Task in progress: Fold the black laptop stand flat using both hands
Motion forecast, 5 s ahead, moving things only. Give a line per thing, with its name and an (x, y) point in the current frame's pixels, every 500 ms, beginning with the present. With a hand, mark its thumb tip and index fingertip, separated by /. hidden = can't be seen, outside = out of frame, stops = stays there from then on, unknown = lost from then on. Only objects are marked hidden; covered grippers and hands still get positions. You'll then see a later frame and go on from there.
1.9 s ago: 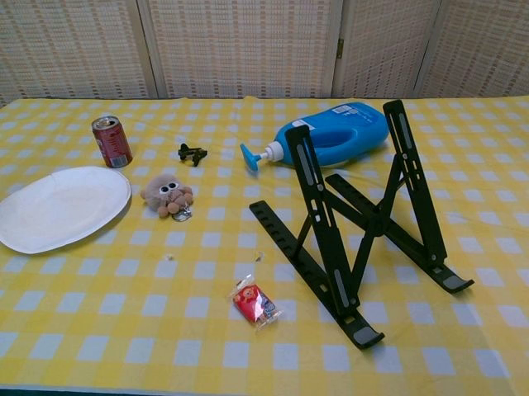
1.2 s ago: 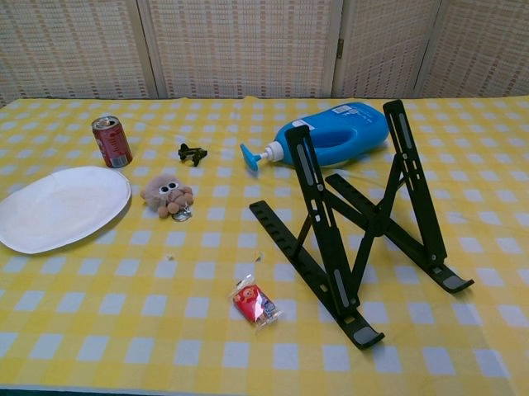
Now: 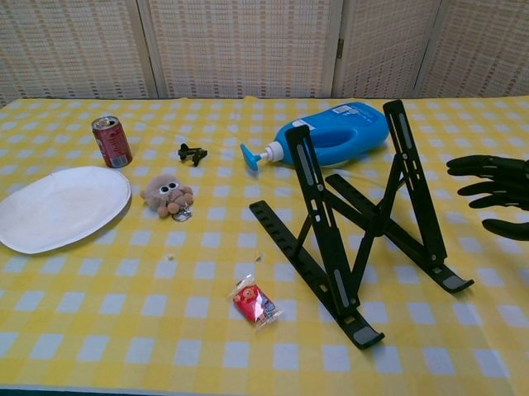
black folding laptop stand: (364, 229) (349, 236) (329, 256) (329, 256) (329, 256) (328, 255) (329, 254) (332, 253) (333, 250) (326, 229) (326, 232)
red candy in clear wrapper: (255, 304) (255, 304) (250, 305) (250, 305) (250, 305) (250, 305) (250, 305) (250, 307) (250, 307) (241, 302) (227, 295)
left robot hand: outside outside outside outside (41, 224)/(87, 101) (111, 249)/(161, 123) (196, 271)/(239, 145) (266, 271)/(293, 150) (285, 260)/(305, 142) (275, 230)/(300, 110) (270, 207)/(296, 83)
right robot hand: (484, 224)/(448, 164) (437, 233)/(408, 173) (445, 255)/(403, 189) (447, 202)/(415, 142) (389, 184)/(365, 135) (370, 175)/(343, 128) (376, 174)/(343, 123) (384, 172)/(345, 118) (390, 170)/(348, 110) (411, 168)/(359, 99) (449, 187)/(375, 102)

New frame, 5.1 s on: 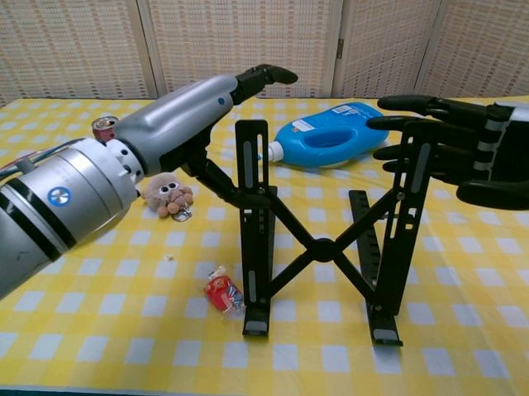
black folding laptop stand: (326, 234) (321, 242) (319, 254) (321, 264) (322, 266) (322, 266) (322, 266) (322, 266) (322, 266) (325, 268) (323, 270)
red candy in clear wrapper: (224, 294) (217, 289) stops
left robot hand: (269, 203)/(296, 78) (245, 219)/(285, 76) (220, 220)/(264, 64) (204, 213)/(246, 53) (201, 227)/(245, 74) (203, 262)/(248, 133) (217, 298)/(255, 200) (230, 291)/(257, 215) (226, 289)/(251, 220) (230, 289)/(255, 228) (228, 292)/(264, 222)
right robot hand: (458, 192)/(379, 103) (452, 237)/(365, 143) (449, 267)/(356, 176) (452, 279)/(356, 203) (467, 278)/(365, 204) (488, 244)/(376, 156) (488, 195)/(376, 110) (478, 193)/(371, 113) (474, 198)/(370, 120) (474, 206)/(371, 125) (465, 232)/(366, 140)

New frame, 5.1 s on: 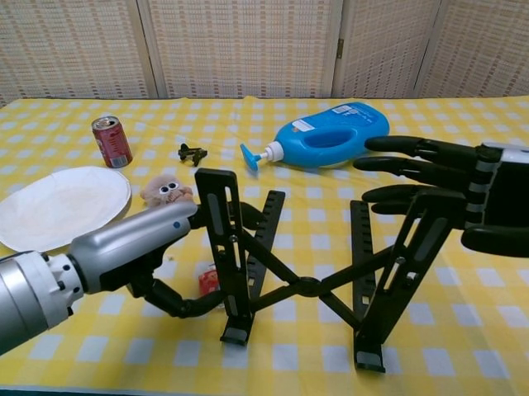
black folding laptop stand: (322, 270) (322, 270) (319, 256) (310, 260) (309, 271) (309, 271) (309, 271) (309, 271) (310, 271) (310, 272) (304, 272)
left robot hand: (227, 293)/(266, 220) (202, 262)/(248, 162) (187, 245)/(235, 140) (181, 197)/(225, 92) (197, 181)/(246, 91) (226, 221)/(282, 140) (236, 235)/(289, 159) (244, 239)/(292, 164) (250, 240)/(294, 165) (253, 244)/(297, 168) (260, 248)/(303, 171)
right robot hand: (463, 238)/(365, 144) (416, 246)/(342, 146) (374, 208)/(334, 131) (426, 138)/(419, 75) (466, 137)/(443, 42) (432, 197)/(411, 158) (397, 247)/(372, 208) (389, 268)/(361, 227) (388, 277)/(361, 240) (379, 282)/(354, 249) (354, 279)/(330, 247)

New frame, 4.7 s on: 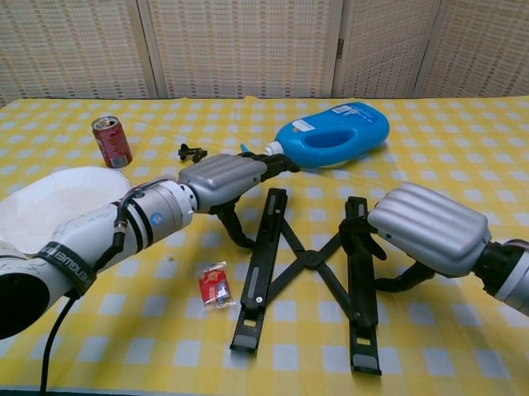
black folding laptop stand: (310, 273) (300, 271) (298, 272) (296, 274) (296, 274) (296, 273) (295, 268) (294, 260) stops
left robot hand: (255, 246)/(298, 170) (263, 249)/(307, 172) (245, 223)/(285, 140) (229, 202)/(265, 114) (218, 202)/(251, 116) (210, 201)/(242, 116) (207, 201)/(237, 115) (205, 198)/(235, 112) (182, 176)/(208, 87) (118, 132)/(134, 38) outside
right robot hand: (374, 284)/(349, 252) (341, 276)/(317, 243) (356, 286)/(296, 234) (365, 293)/(275, 230) (354, 286)/(258, 244) (342, 283)/(251, 250) (327, 272)/(259, 247) (317, 255)/(266, 231) (341, 222)/(269, 173) (428, 161)/(371, 84) outside

